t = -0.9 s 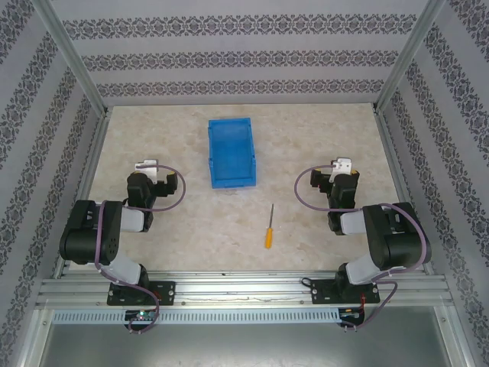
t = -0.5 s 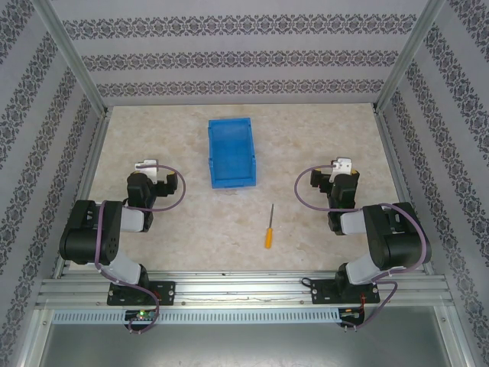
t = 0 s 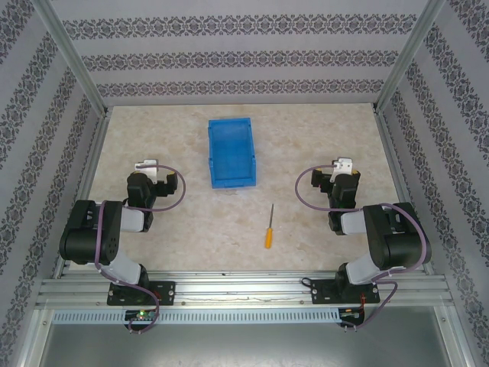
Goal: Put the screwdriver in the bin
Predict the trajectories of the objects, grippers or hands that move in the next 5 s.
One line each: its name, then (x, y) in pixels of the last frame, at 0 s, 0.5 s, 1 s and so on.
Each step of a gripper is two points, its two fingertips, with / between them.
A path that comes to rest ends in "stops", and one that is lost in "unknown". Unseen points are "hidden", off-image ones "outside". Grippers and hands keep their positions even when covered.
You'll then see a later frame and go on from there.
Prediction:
left gripper: (136, 172)/(170, 172) (138, 172)/(172, 173) (131, 151)/(164, 156) (127, 157)/(158, 166) (127, 164)/(158, 174) (127, 172)/(158, 182) (127, 176)/(157, 185) (127, 176)/(157, 186) (127, 176)/(157, 186) (126, 176)/(157, 186) (124, 179)/(154, 189)
right gripper: (319, 170)/(355, 171) (319, 170)/(355, 171) (334, 142)/(367, 154) (279, 209)/(309, 206) (271, 219)/(297, 217) (263, 228)/(285, 228) (263, 233)/(276, 233) (266, 234)/(273, 234) (273, 235)/(280, 234) (263, 205)/(270, 204) (232, 164)/(239, 162)

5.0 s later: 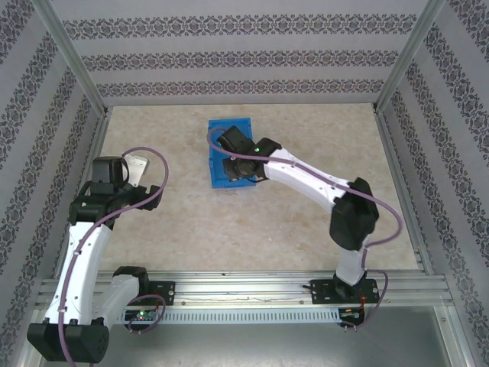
left gripper: (124, 179)/(154, 189) (122, 182)/(153, 192) (123, 183)/(154, 193) (124, 185)/(155, 195) (126, 185)/(157, 195) (127, 178)/(157, 188) (127, 177)/(159, 183) (128, 179)/(160, 180) (126, 182)/(161, 182) (129, 182)/(164, 182) (132, 173)/(167, 173)
right gripper: (232, 164)/(239, 162) (229, 160)/(236, 158) (226, 164)/(233, 163) (224, 165)/(240, 162) (227, 152)/(248, 148) (244, 148)/(271, 142) (272, 161)/(303, 158) (303, 177)/(338, 179) (319, 174)/(358, 179) (323, 177)/(363, 180) (319, 172)/(356, 173)

